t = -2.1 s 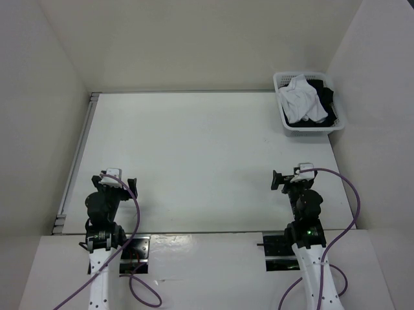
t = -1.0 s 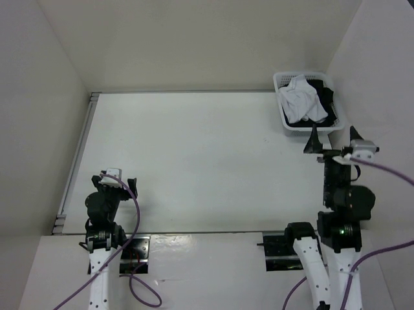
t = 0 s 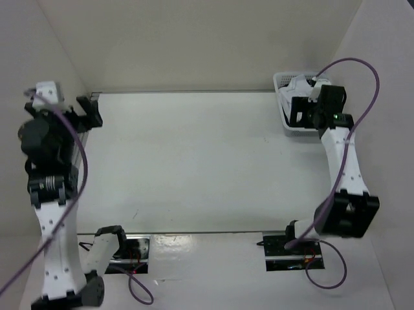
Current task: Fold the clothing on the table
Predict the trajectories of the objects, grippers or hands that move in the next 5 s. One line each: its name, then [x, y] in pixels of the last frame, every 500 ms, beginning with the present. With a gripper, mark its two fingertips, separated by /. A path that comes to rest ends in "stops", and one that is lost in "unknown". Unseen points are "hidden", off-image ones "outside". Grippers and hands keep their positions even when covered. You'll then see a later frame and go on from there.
white skirt: [301, 100] [301, 100] [301, 100] [301, 100] [302, 100] [304, 99] [266, 130] [228, 161] stops
robot's left gripper: [67, 103]/[97, 100] [102, 131]/[125, 129] [103, 133]/[125, 131] [103, 133]/[125, 131] [103, 133]/[125, 131] [103, 135]/[125, 133] [103, 133]/[125, 131] [109, 136]/[131, 138] [110, 135]/[134, 143] [117, 142]/[139, 148] [117, 142]/[139, 148]
robot's right gripper: [292, 120]/[315, 121] [299, 114]/[319, 116] [307, 101]/[319, 102] [306, 95]/[315, 95] [300, 102]/[307, 102] [306, 98]/[306, 98] [303, 62]/[303, 62] [248, 140]/[267, 130] [245, 162]/[260, 153] [244, 167]/[257, 158] [248, 166]/[248, 166]

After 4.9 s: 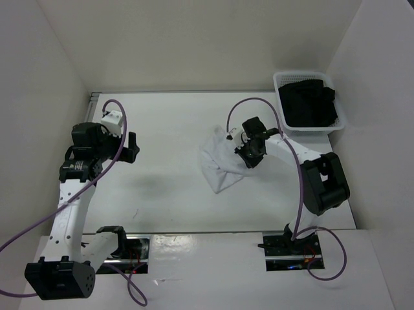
white skirt: [228, 161] [226, 149] [216, 168] [255, 143] [230, 169] [224, 174] stops
robot's right gripper: [248, 166]/[248, 166] [226, 121]/[226, 121] [227, 128]/[227, 128] [269, 107]/[269, 107] [216, 141]/[229, 123] [209, 165]/[220, 146] [246, 158]/[256, 149] [242, 168]/[249, 161] [241, 174]/[246, 166] [242, 172]/[247, 165] [244, 171]/[244, 171]

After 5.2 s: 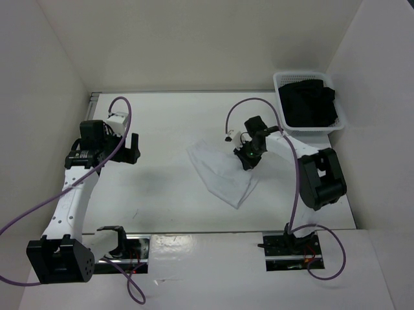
white skirt: [224, 174] [223, 192] [219, 193] [219, 193] [219, 193] [219, 193] [219, 193] [217, 190] [205, 188] [189, 184] [183, 182]
robot's right gripper: [245, 168]/[245, 168] [202, 189]/[202, 185] [210, 190]/[212, 171] [226, 182]/[229, 173] [230, 179]/[234, 171] [231, 182]/[234, 177] [232, 184]/[232, 184] [206, 152]/[206, 152] [169, 177]/[169, 177] [164, 151]/[173, 144] [188, 149]/[199, 138]

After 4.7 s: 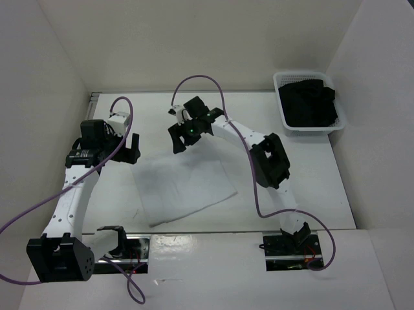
white skirt: [183, 182] [183, 182] [183, 182] [183, 182] [200, 169] [217, 154] [226, 147] stops
robot's left gripper: [119, 148]/[140, 154] [118, 148]/[139, 153] [117, 148]/[139, 153] [117, 148]/[138, 153] [116, 148]/[138, 153] [116, 148]/[138, 153] [151, 151]/[168, 160] [172, 160]/[187, 170] [156, 119]/[176, 126] [146, 135]/[163, 137] [168, 132]/[184, 134]
robot's right gripper: [174, 153]/[184, 145] [196, 163]/[206, 151] [179, 183]/[185, 167] [175, 182]/[183, 167] [187, 158]/[201, 150] [214, 139]/[230, 136] [221, 132]/[238, 123] [243, 147]/[262, 138] [244, 149]/[263, 140] stops

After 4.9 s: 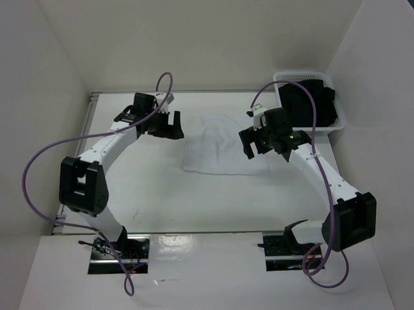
white skirt: [226, 147] [226, 147] [226, 147] [226, 147] [226, 151] [225, 155] [220, 162] [215, 164] [211, 166] stops
robot's left gripper: [166, 133]/[183, 136] [175, 147]/[191, 150] [192, 152]/[209, 159] [188, 156]/[205, 163] [188, 155]/[205, 161] [185, 155]/[202, 162] [178, 147]/[195, 154] [182, 125]/[198, 131] [169, 132]/[186, 139] [145, 149]/[160, 151] [161, 151]/[171, 149]
robot's right gripper: [245, 151]/[264, 141] [246, 152]/[264, 143] [243, 138]/[262, 130] [241, 129]/[258, 123] [240, 124]/[257, 119] [240, 126]/[257, 121] [248, 150]/[265, 143] [219, 184]/[230, 168] [224, 170]/[237, 154] [228, 149]/[242, 138] [229, 151]/[243, 140]

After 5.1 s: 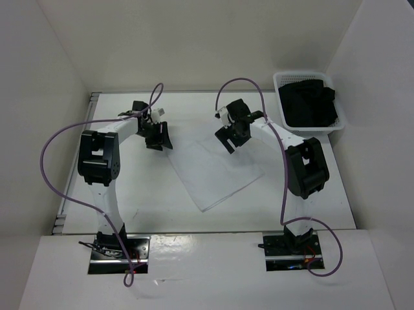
robot's left gripper: [162, 149]/[172, 148] [165, 137]/[166, 136] [181, 125]/[181, 125] [185, 134]/[185, 135] [184, 134]/[185, 135] [184, 134]/[185, 135] [184, 134]/[185, 135] [183, 134]/[187, 135] [175, 130]/[189, 132] [170, 128]/[181, 128] [178, 129]/[181, 129]
robot's right gripper: [229, 151]/[243, 140] [231, 152]/[243, 142] [229, 161]/[241, 149] [246, 115]/[254, 112] [239, 122]/[245, 120] [237, 123]/[243, 121] [235, 125]/[241, 124] [237, 125]/[237, 125] stops

